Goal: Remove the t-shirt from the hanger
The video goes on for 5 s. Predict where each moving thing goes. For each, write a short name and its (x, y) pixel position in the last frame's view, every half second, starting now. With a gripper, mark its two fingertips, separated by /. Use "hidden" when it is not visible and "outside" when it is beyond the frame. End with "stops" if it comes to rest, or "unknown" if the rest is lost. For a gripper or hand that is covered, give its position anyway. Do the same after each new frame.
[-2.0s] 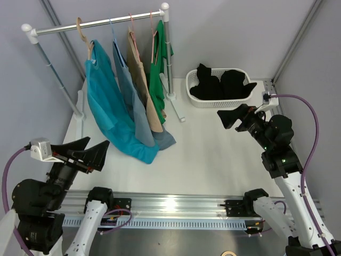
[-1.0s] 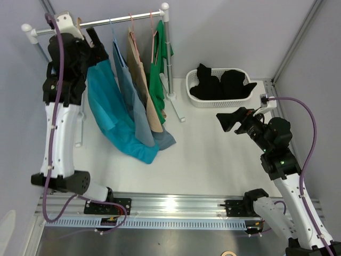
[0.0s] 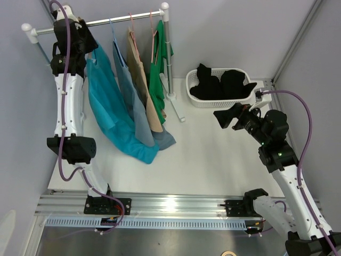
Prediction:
teal t-shirt: (115, 111) (116, 110) (117, 109) (121, 105) (125, 108) (127, 119) (131, 125) (141, 133) (141, 135) (138, 141) (136, 145)
thick beige hanger: (91, 53) (91, 53) (91, 52) (102, 45) hidden hidden hidden (126, 88) (105, 141) (89, 170) (95, 158)
grey-blue t-shirt: (139, 107) (139, 107) (139, 107) (139, 107) (139, 107) (139, 107) (139, 107) (142, 107) (139, 101) (136, 98) (136, 99)
robot's left gripper: (84, 42)/(93, 39) (88, 41)/(93, 39) (87, 42)/(87, 42) (97, 32)/(97, 32) (89, 44)/(89, 44) (103, 59)/(103, 59) (109, 66)/(109, 66) (100, 54)/(100, 54) (116, 98)/(116, 98) (82, 133)/(82, 133) (84, 124)/(84, 124)
robot's right gripper: (215, 111)/(230, 110) (213, 111)/(228, 109) (212, 112)/(226, 110) (210, 113)/(224, 111) (187, 123)/(196, 113) (153, 156)/(156, 134) (139, 143)/(139, 143) (173, 177)/(173, 177) (150, 145)/(150, 145) (151, 155)/(151, 155) (126, 157)/(137, 147)

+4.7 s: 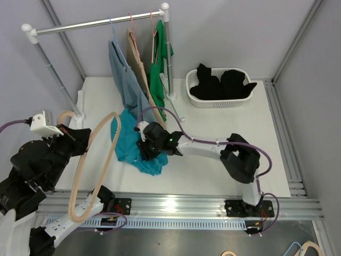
teal t-shirt: (136, 144) (136, 146) (164, 142) (210, 101) (222, 82) (215, 89) stops
thick beige hanger: (93, 162) (97, 154) (100, 136) (96, 115) (91, 94) (83, 76) (77, 67) (72, 65) (74, 66) (85, 64) (89, 55)
grey-blue t-shirt: (136, 98) (137, 100) (138, 105) (140, 110) stops
robot's left gripper: (89, 129)/(89, 129) (90, 122)/(90, 122) (97, 104)/(97, 104) (83, 81)/(83, 81) (85, 66)/(85, 66) (74, 44)/(74, 44) (68, 37)/(68, 37) (65, 37)/(65, 37) (56, 41)/(72, 34) (81, 40)/(102, 31) (106, 44)/(125, 38)
robot's right gripper: (142, 158)/(147, 154) (127, 162)/(137, 153) (168, 171)/(169, 170) (227, 56)/(227, 56) (222, 69)/(224, 70) (214, 90)/(225, 94) (215, 49)/(232, 50) (212, 59)/(230, 58) (213, 55)/(231, 53) (195, 64)/(212, 60) (171, 72)/(185, 66)

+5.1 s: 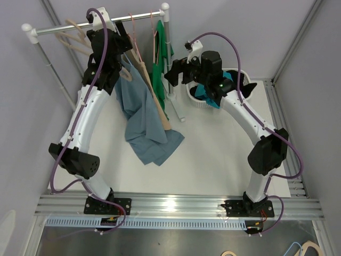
thick beige hanger: (90, 52) (87, 62) (89, 59) (88, 61) stops
grey-blue t-shirt: (142, 111) (142, 112) (143, 116) (137, 104) (141, 126) (139, 135) (139, 135) (147, 139) (150, 138) (155, 131) (190, 101)
blue wire hanger: (122, 54) (122, 54) hidden hidden hidden hidden hidden (135, 97) (127, 121) (99, 152) (109, 134)
robot's left gripper: (107, 41)/(124, 35) (113, 45)/(127, 41) (117, 43)/(117, 43) (100, 32)/(100, 32) (108, 66)/(108, 66) (111, 81)/(111, 81) (113, 80)/(113, 80) (115, 68)/(115, 68) (125, 86)/(125, 86) (89, 129)/(89, 129) (97, 114)/(97, 114)
robot's right gripper: (166, 75)/(180, 69) (165, 76)/(180, 69) (168, 79)/(183, 73) (171, 84)/(185, 78) (160, 126)/(173, 112) (144, 155)/(154, 136) (142, 150)/(149, 141) (161, 161)/(161, 161) (171, 151)/(171, 151) (168, 117)/(168, 117) (214, 40)/(215, 39)

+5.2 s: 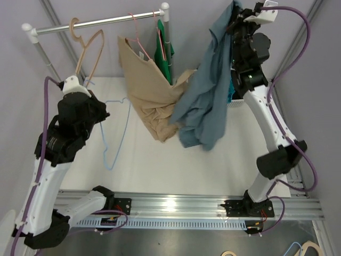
thick beige hanger: (87, 62) (86, 62) (87, 62) (86, 60) (86, 60) (86, 62) (83, 63) (72, 63) hidden hidden (59, 66)
grey-blue t-shirt: (207, 87) (231, 79) (227, 96) (228, 105) stops
blue wire hanger: (113, 126) (120, 95) (112, 69) (112, 59) (108, 54) (101, 52) (94, 53) (85, 58) (67, 60) (68, 61) (69, 62)
robot's left gripper: (104, 104)/(104, 104) (111, 77)/(111, 77) (101, 48)/(101, 48) (106, 42)/(106, 42) (101, 39)/(101, 39) (89, 36)/(89, 36) (82, 34)/(82, 34) (73, 42)/(73, 42) (56, 46)/(64, 42) (48, 46)/(68, 35) (47, 43)/(70, 31)
robot's right gripper: (236, 6)/(236, 6) outside (226, 55)/(226, 55) (210, 85)/(222, 92) (217, 67)/(233, 72) (213, 72)/(229, 77) (212, 74)/(228, 79) (211, 75)/(226, 80) (210, 76)/(226, 80) (210, 77)/(226, 81) (216, 83)/(233, 88)

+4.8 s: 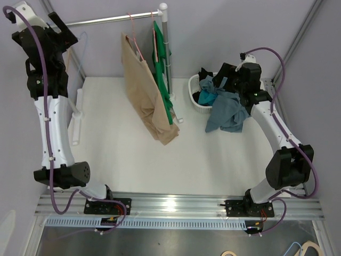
blue wire hanger: (70, 61) (67, 62) (69, 62) (64, 64) stops
tan t-shirt: (148, 94) (148, 94) (148, 94) (148, 94) (148, 94) (148, 95) (148, 96) (145, 96) (136, 85) (108, 111) (107, 117)
pink wire hanger: (136, 49) (136, 49) (136, 49) (136, 49) (136, 49) (136, 49) (137, 48) (140, 47) (124, 43) (85, 65) (89, 71)
green t-shirt: (161, 73) (161, 73) (161, 73) (161, 73) (161, 73) (161, 73) (161, 74) (158, 77) (157, 78) stops
robot's left gripper: (43, 40)/(65, 28) (56, 61)/(79, 49) (84, 69)/(106, 61) (113, 62)/(134, 56) (118, 34)/(139, 29) (134, 41)/(144, 39) (134, 38)/(140, 37) (137, 36)/(137, 36) (117, 17)/(117, 17) (73, 31)/(73, 31) (80, 37)/(80, 37)
robot's right gripper: (214, 79)/(230, 83) (222, 112)/(239, 118) (223, 116)/(236, 123) (224, 116)/(224, 116) (234, 54)/(234, 54) (223, 86)/(237, 93) (229, 75)/(243, 81) (226, 92)/(242, 98) (228, 114)/(245, 119) (220, 112)/(228, 115) (213, 104)/(214, 104)

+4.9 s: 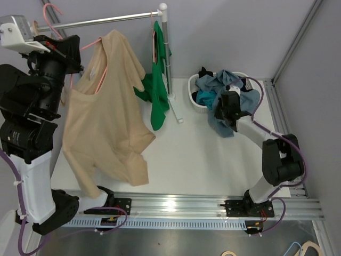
teal t-shirt: (212, 97) (215, 98) (218, 101) stops
grey-blue t-shirt: (228, 101) (213, 78) (210, 89) stops
tan t-shirt: (107, 116) (111, 120) (114, 125) (126, 126) (140, 131) (146, 144) (145, 142) (144, 140) (144, 139) (147, 145) (151, 144)
pink wire hanger: (88, 70) (100, 75) (109, 79) (124, 79) (140, 83) (143, 98) (140, 92) (137, 86) (127, 85) (99, 110) (90, 120)
robot's left gripper: (76, 35)/(76, 35) (92, 41)/(92, 41) (105, 48)/(105, 48) (118, 49)/(118, 49) (131, 48)/(131, 48) (129, 51)/(129, 51) (133, 52)/(133, 52) (132, 53)/(132, 53) (118, 42)/(118, 42) (112, 73)/(112, 73) (102, 84)/(102, 84)
robot's right gripper: (217, 112)/(217, 112) (221, 45)/(221, 46) (217, 94)/(217, 94) (215, 76)/(228, 83) (198, 88)/(215, 86) (178, 144)/(188, 126) (156, 162)/(161, 142) (150, 161)/(150, 161) (147, 191)/(147, 191) (153, 143)/(153, 142) (163, 120)/(163, 120)

